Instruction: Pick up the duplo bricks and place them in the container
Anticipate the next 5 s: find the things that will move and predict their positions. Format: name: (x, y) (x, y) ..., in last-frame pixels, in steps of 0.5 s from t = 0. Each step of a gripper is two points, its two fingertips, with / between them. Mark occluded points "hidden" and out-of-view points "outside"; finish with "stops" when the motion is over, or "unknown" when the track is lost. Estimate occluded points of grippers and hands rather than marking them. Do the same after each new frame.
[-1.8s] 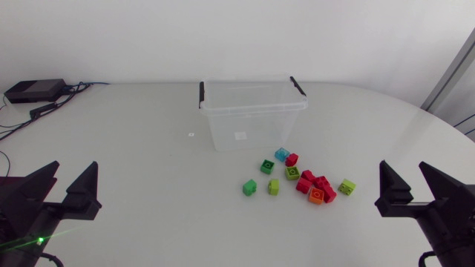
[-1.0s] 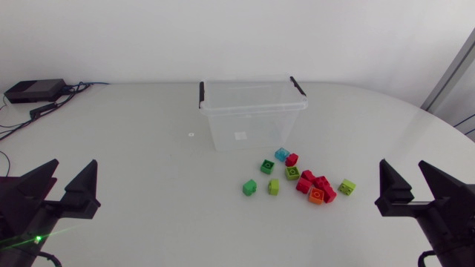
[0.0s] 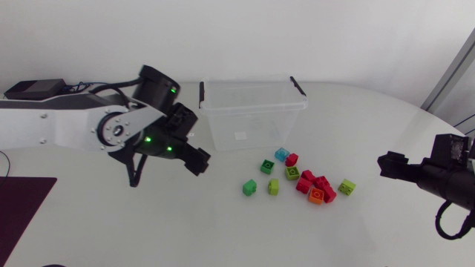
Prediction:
green duplo brick: (249, 188) (249, 188) hidden (247, 191) hidden hidden hidden (235, 131) (235, 131) (235, 131) hidden
lime duplo brick: (347, 187) (347, 187) (347, 187) (347, 187) (347, 187) (343, 164) (338, 136) (332, 108) (292, 123) (259, 134) hidden
robot's left gripper: (184, 147)/(207, 165) (228, 176)/(244, 198) (239, 180)/(253, 198) (246, 193)/(252, 202) (244, 182)/(248, 189) (244, 108)/(250, 113) (240, 89)/(249, 93) (239, 75)/(263, 89) (248, 132)/(262, 160) (261, 173)/(264, 205) (273, 184)/(274, 213)
robot's right gripper: (373, 162)/(406, 170) (363, 182)/(395, 179) (358, 191)/(385, 181) (347, 201)/(369, 186) (340, 201)/(359, 186) (338, 194)/(348, 185) (345, 181)/(350, 177) (326, 117)/(332, 113) (287, 92)/(292, 89) (273, 97)/(292, 87) (309, 121)/(332, 106)

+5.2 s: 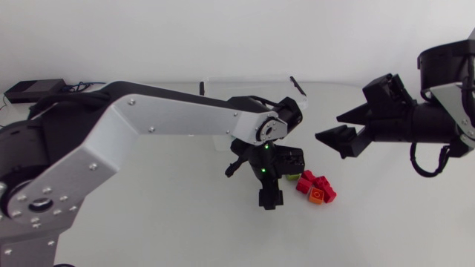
lime duplo brick: hidden hidden (272, 191) (267, 149) (253, 89) (237, 84) hidden hidden hidden hidden (221, 126)
red duplo brick: (328, 194) (328, 194) (328, 194) (328, 194) (328, 194) (334, 179) (319, 136) (294, 92) (277, 117) (275, 137) hidden
robot's left gripper: (273, 183)/(275, 209) (271, 181)/(272, 202) (271, 188)/(272, 198) (263, 156)/(264, 166) (251, 93)/(256, 103) (233, 75)/(240, 80) (218, 70)/(240, 86) (220, 119)/(238, 142) (233, 149)/(250, 173) (251, 163)/(272, 183) (255, 166)/(277, 183)
robot's right gripper: (312, 140)/(335, 123) (327, 174)/(349, 156) (329, 202)/(350, 185) (325, 204)/(344, 190) (325, 196)/(336, 189) (330, 192)/(336, 188) (323, 125)/(331, 121) (290, 93)/(297, 90) (271, 95)/(290, 87) (316, 97)/(344, 89) (341, 119)/(371, 112)

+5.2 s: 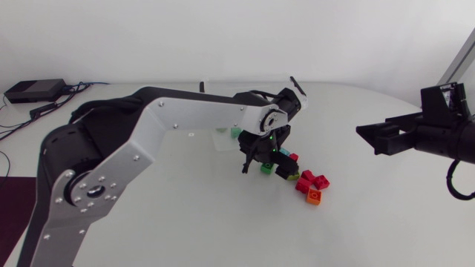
dark green duplo brick: (267, 167) (265, 165) (264, 162) (262, 160) hidden hidden (244, 139) (242, 136) stops
red duplo brick: (321, 182) (321, 182) (321, 182) (321, 182) (321, 182) (322, 177) (325, 169) (312, 120) (291, 98) (268, 118) (263, 133)
robot's left gripper: (258, 163)/(281, 178) (257, 164)/(273, 174) (260, 167)/(270, 173) (257, 163)/(266, 168) (246, 88)/(258, 92) (231, 79)/(241, 82) (228, 91)/(251, 98) (207, 72)/(238, 84) (176, 94)/(207, 111) (158, 111)/(189, 129) (152, 122)/(183, 141)
robot's right gripper: (351, 132)/(381, 125) (350, 160)/(379, 151) (346, 174)/(374, 162) (331, 188)/(354, 178) (319, 187)/(339, 177) (313, 191)/(330, 182) (321, 179)/(330, 174) (318, 124)/(328, 119) (284, 100)/(293, 95) (268, 99)/(291, 87) (301, 163)/(322, 142)

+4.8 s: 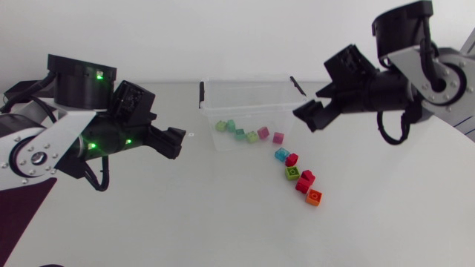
red duplo brick: (263, 133) (263, 133) (263, 133) (263, 133) (263, 133) (263, 133) (263, 133) (258, 129) (249, 125) stops
orange duplo brick: (314, 197) (314, 197) (314, 197) (312, 198) (314, 166) (302, 122) (283, 95) (270, 108) (263, 137) stops
robot's left gripper: (157, 119)/(187, 137) (141, 127)/(173, 146) (124, 127)/(158, 146) (107, 129)/(145, 148) (92, 135)/(132, 153) (81, 149)/(123, 167) (74, 150)/(119, 168) (75, 157)/(119, 175) (74, 161)/(118, 180) (76, 166)/(118, 183) (66, 168)/(110, 182)
robot's right gripper: (291, 118)/(315, 100) (306, 189)/(324, 166) (309, 213)/(322, 189) (307, 214)/(315, 200) (316, 196)/(321, 187) (300, 127)/(307, 120) (280, 105)/(288, 99) (266, 99)/(279, 90) (298, 85)/(329, 69) (314, 147)/(341, 132) (304, 177)/(328, 163)

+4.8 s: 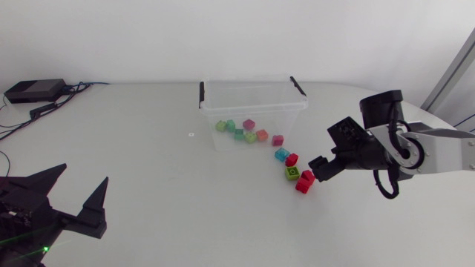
red duplo brick: (308, 177) (308, 177) (311, 162) (315, 148) (319, 140) (324, 131) (325, 129) (325, 129) (325, 129) (341, 103) (307, 80)
red duplo brick: (303, 185) (303, 185) (301, 191) (300, 197) stops
robot's left gripper: (70, 167)/(113, 183) (66, 168)/(110, 182) (69, 169)/(112, 182) (68, 169)/(111, 182) (60, 172)/(103, 177) (66, 174)/(106, 176) (69, 174)/(109, 177) stops
robot's right gripper: (307, 168)/(331, 154) (300, 180)/(322, 167) (305, 186)/(319, 177) (314, 165)/(321, 161) (306, 110)/(313, 106) (323, 103)/(344, 96) (322, 123)/(344, 118) (314, 129)/(334, 127) (318, 132)/(329, 131) (331, 121)/(340, 121) (303, 75)/(314, 74)

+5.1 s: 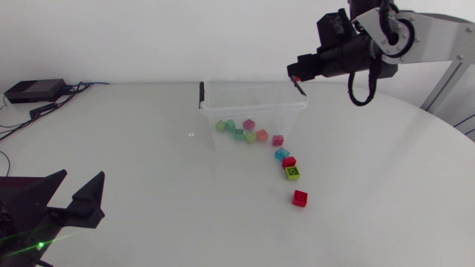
red duplo brick: (298, 76) (262, 125) (260, 126) stops
red duplo brick: (300, 198) (300, 198) (300, 198) (300, 198) (300, 198) (301, 201) (295, 132) (285, 88) (274, 107) (268, 130) (268, 130)
robot's right gripper: (292, 77)/(303, 75) (268, 93)/(290, 87) (295, 120)/(317, 104) (297, 188)/(307, 165) (297, 216)/(302, 192) (299, 209)/(302, 200) (293, 137)/(298, 129) (280, 91)/(287, 86) (272, 89)/(291, 81) (296, 96)/(324, 90) (284, 152)/(309, 144)

